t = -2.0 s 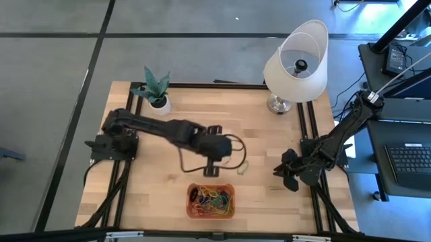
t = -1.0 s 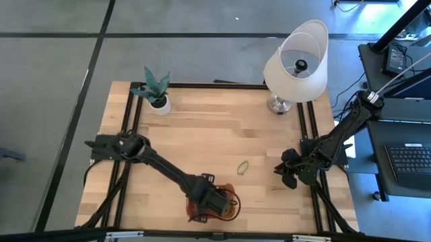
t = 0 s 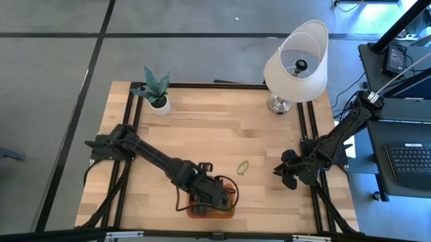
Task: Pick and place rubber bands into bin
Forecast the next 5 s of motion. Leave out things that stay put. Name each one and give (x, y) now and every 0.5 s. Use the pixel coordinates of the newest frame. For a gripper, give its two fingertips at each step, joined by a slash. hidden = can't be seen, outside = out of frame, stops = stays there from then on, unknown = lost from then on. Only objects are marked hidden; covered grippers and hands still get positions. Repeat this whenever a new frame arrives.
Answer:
light green rubber band: (242, 167) (242, 167) (242, 167) hidden hidden hidden hidden hidden (207, 202) stops
robot's left gripper: (210, 190)/(210, 197) (201, 172)/(201, 172) (183, 156)/(183, 156) (174, 154)/(174, 154) (173, 157)/(173, 157) (176, 157)/(176, 157) (180, 157)/(180, 157) (181, 157)/(181, 157) (181, 157)/(181, 158) (186, 149)/(186, 149) (183, 133)/(183, 133)
robot's right gripper: (274, 174)/(274, 171) (266, 173)/(266, 173) (249, 161)/(250, 159) (246, 165)/(251, 160) (248, 167)/(248, 166) (248, 163)/(249, 163) (226, 175)/(226, 175) (220, 195)/(221, 195) (223, 199)/(225, 192) (241, 176)/(241, 175) (248, 165)/(248, 164)

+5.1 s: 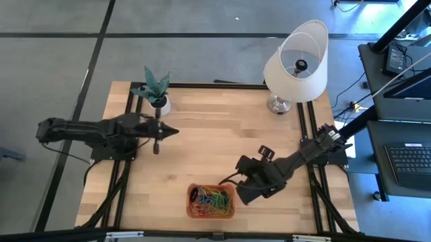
robot's left gripper: (180, 132)/(180, 132) (168, 128)/(168, 128) (170, 131)/(170, 131) stops
robot's right gripper: (248, 166)/(248, 166) (250, 165)/(251, 165) (250, 165)/(250, 165) (247, 160)/(247, 160) (257, 148)/(257, 148) (266, 144)/(266, 144) (273, 140)/(273, 140) stops

